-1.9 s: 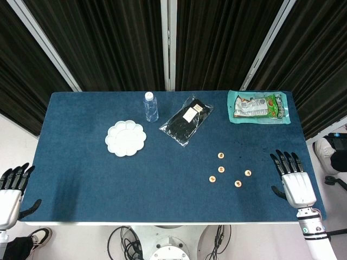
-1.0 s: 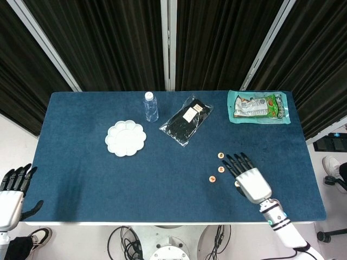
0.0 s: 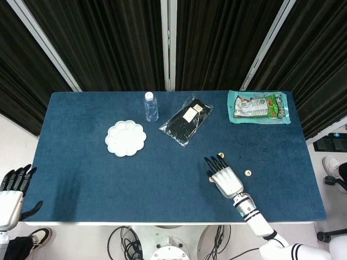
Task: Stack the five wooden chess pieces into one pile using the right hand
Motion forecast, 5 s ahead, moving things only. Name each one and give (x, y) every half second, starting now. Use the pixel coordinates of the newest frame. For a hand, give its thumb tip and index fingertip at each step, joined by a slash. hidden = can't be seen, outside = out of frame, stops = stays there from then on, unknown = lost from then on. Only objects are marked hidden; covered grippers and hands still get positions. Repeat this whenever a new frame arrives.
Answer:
round wooden chess piece: (212, 179) (215, 177) (222, 170) stops
round wooden chess piece: hidden hidden hidden hidden hidden (238, 184) (238, 184) (238, 184) (238, 184) (231, 173) (224, 169)
right robot hand: (213, 181)/(207, 172) (216, 180)/(211, 170) (224, 174)/(219, 163) (224, 173)/(219, 161) (224, 173)/(218, 159) (232, 180)/(225, 165) (240, 187)/(234, 173) (241, 187)/(236, 176) (240, 187)/(236, 176) (232, 176)/(228, 164) (226, 172)/(221, 161)

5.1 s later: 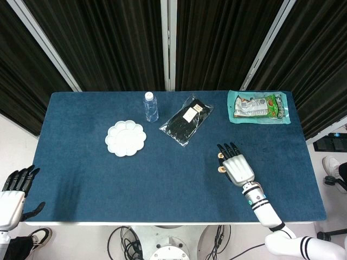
round wooden chess piece: hidden hidden hidden hidden hidden hidden hidden (248, 173) (247, 172) (246, 172) (236, 167)
right robot hand: (225, 172)/(220, 160) (226, 172)/(221, 160) (226, 172)/(220, 159) (228, 172)/(219, 154) (227, 173)/(214, 147) (226, 172)/(214, 146) (228, 172)/(215, 145) (243, 176)/(234, 153) (248, 176)/(244, 161) (248, 175)/(244, 163) (238, 170)/(234, 158)

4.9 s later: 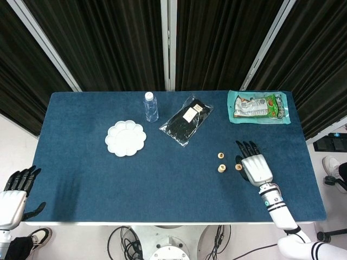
round wooden chess piece: (239, 167) (228, 165) (224, 166) stops
right robot hand: (240, 171)/(237, 158) (230, 169)/(224, 156) (226, 169)/(220, 155) (226, 170)/(219, 157) (225, 170)/(218, 156) (226, 167)/(219, 154) (228, 168)/(219, 159) (229, 169)/(220, 160) (231, 161)/(222, 149) (233, 158)/(223, 143) (230, 158)/(220, 143)

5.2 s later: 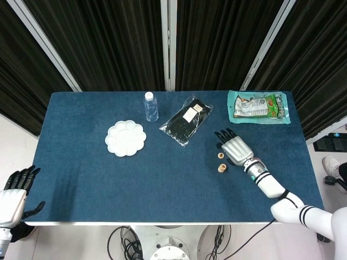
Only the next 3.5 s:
round wooden chess piece: (221, 155) (221, 155) (221, 155) (223, 155) (227, 162) (224, 166) stops
right robot hand: (228, 159)/(217, 145) (223, 159)/(215, 146) (224, 158)/(217, 146) (225, 158)/(218, 145) (229, 166)/(221, 153) (227, 170)/(219, 157) stops

